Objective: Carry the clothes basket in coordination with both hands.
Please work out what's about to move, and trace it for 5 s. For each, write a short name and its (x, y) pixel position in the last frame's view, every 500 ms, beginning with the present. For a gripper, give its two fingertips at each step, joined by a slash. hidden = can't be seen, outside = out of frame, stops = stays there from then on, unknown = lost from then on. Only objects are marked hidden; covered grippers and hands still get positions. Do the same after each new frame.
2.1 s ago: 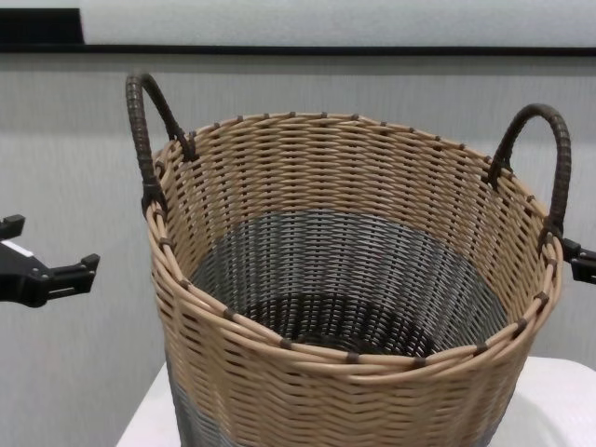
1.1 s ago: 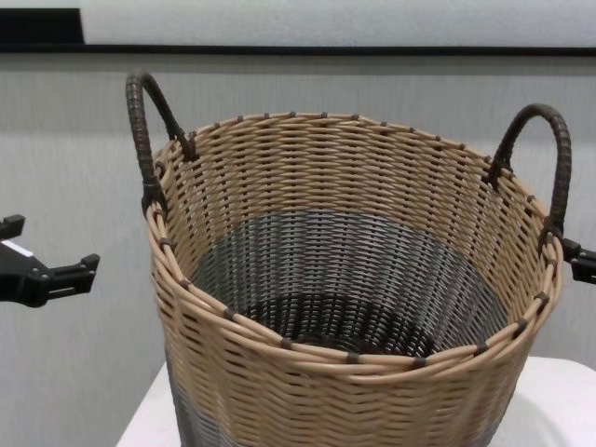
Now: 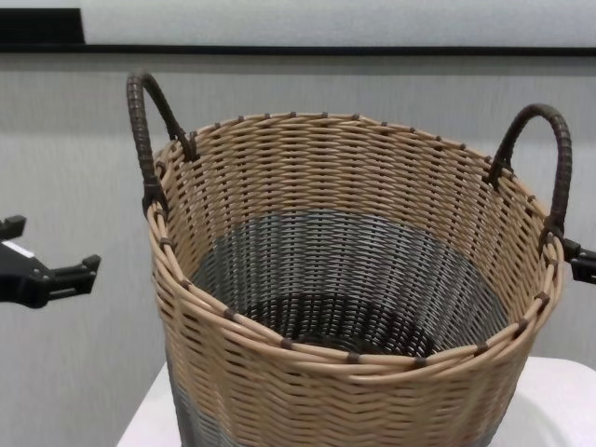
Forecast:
robot's left gripper: (12, 219)/(80, 256) outside/(35, 263) outside/(15, 217) outside/(29, 197) outside/(60, 189) (12, 150)/(76, 178) (28, 152)/(92, 181) (37, 158)/(100, 187) (35, 161)/(97, 189) (42, 160)/(104, 187) (70, 160)/(130, 185)
robot's right gripper: (572, 252)/outside outside outside outside (568, 135)/outside (564, 142)/outside (554, 144)/outside (547, 149)/(589, 176) (541, 151)/(584, 175) (535, 149)/(579, 170) (546, 150)/(588, 170)

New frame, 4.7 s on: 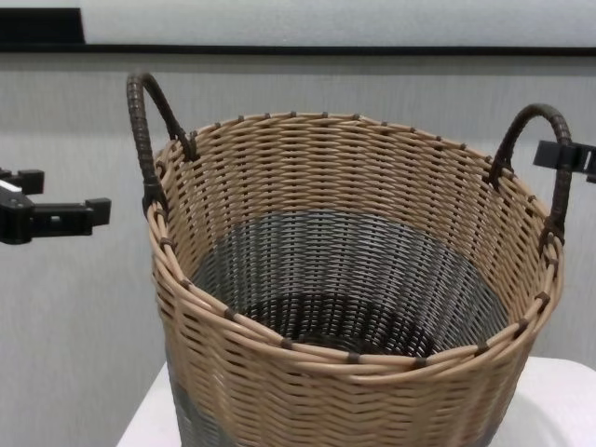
robot's left gripper: (50, 161)/(111, 187) (86, 158)/(146, 182) (107, 144)/(167, 168) (92, 125)/(154, 148) (102, 114)/(163, 135) (118, 108)/(177, 130) (127, 91)/(185, 112) (142, 77)/(199, 100) (144, 76)/(201, 98) (135, 84)/(191, 104) (134, 94)/(189, 113)
robot's right gripper: (538, 149)/(581, 169) (551, 149)/(593, 171) (560, 146)/outside (560, 144)/outside (557, 141)/outside (555, 141)/outside (546, 145)/(587, 166) (538, 150)/(580, 169) (527, 155)/(573, 172) (514, 152)/(563, 167) (496, 148)/(547, 161)

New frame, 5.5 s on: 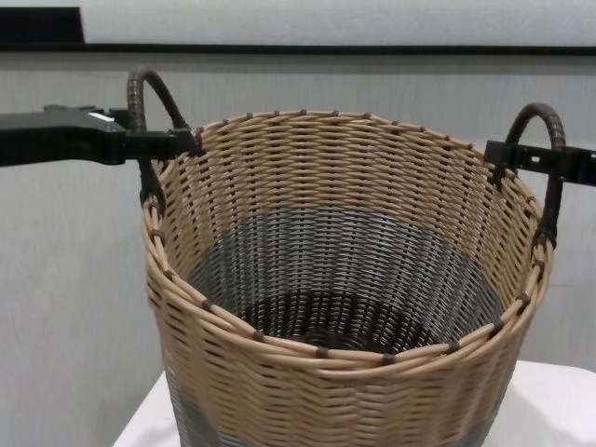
woven clothes basket: (343, 285) (343, 285) (343, 285) (343, 285) (343, 285) (339, 284) (335, 284) (330, 282) (324, 267) (325, 242) (324, 235)
robot's left gripper: (131, 97)/(185, 116) (129, 96)/(183, 115) (129, 96)/(183, 115) (129, 97)/(183, 115) (134, 98)/(180, 114) (143, 101)/(171, 111) (149, 105)/(157, 108) (147, 103)/(149, 103) (137, 58)/(139, 59) outside outside
robot's right gripper: (485, 146)/(538, 158) (485, 145)/(537, 157) (490, 146)/(532, 155) (501, 149)/(523, 154) (513, 151)/(519, 153) (517, 152)/(519, 152) (517, 152)/(519, 152) (516, 149)/(518, 149) (522, 105)/(524, 106) (537, 60)/(539, 61) (542, 53)/(543, 54)

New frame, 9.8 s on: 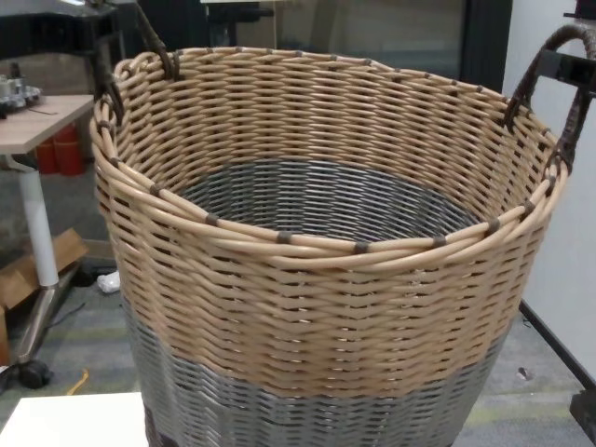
woven clothes basket: (324, 240) (324, 240) (320, 249) (278, 266) (222, 299) (194, 310) (178, 320) (167, 331) (165, 339) (166, 345) (166, 346)
robot's left gripper: outside outside (111, 10)/(112, 11) (75, 50)/(77, 51) (53, 87)/(55, 88) (37, 103)/(39, 103) (23, 116)/(25, 117) (14, 139)/(16, 140) (14, 167)/(16, 167) stops
robot's right gripper: (539, 58)/(541, 58) (539, 58)/(541, 58) (534, 68)/(536, 68) (482, 115)/(484, 115) (400, 159)/(402, 158) (361, 178)/(363, 178) (341, 199)/(344, 198) (322, 212)/(324, 211) (309, 239)/(311, 238) (309, 248)/(311, 247) (309, 245)/(311, 244)

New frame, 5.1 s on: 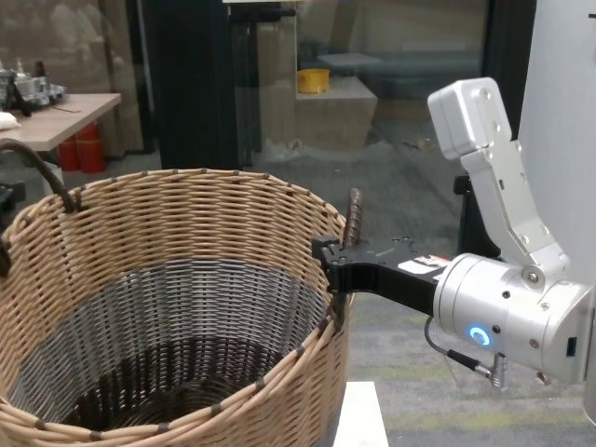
robot's left gripper: (16, 171)/(18, 171) (14, 169)/(25, 171) (7, 165)/(38, 173) outside/(48, 175) outside/(52, 176) outside/(45, 173) outside/(21, 152) outside/(3, 105) outside/(3, 55) outside/(26, 2) outside
robot's right gripper: (309, 244)/(311, 244) (305, 244)/(313, 242) (294, 245)/(319, 239) (281, 248)/(328, 236) (275, 250)/(336, 234) (279, 249)/(341, 232) (303, 229)/(365, 214) (329, 198)/(391, 187) (362, 133)/(426, 130) (422, 52)/(492, 59) (459, 14)/(531, 25)

